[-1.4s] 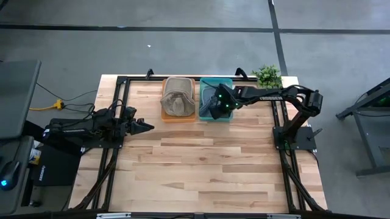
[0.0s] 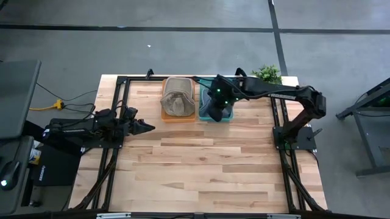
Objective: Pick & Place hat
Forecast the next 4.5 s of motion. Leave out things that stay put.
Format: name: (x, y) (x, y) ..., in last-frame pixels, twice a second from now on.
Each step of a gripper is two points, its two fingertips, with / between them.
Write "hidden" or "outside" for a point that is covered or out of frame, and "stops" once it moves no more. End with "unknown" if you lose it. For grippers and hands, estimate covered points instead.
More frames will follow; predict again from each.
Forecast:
robot's right gripper: (210, 106)/(210, 106) (209, 108)/(209, 108) (215, 120)/(215, 120) (229, 127)/(229, 127) (241, 126)/(241, 126) (246, 126)/(246, 126) stops

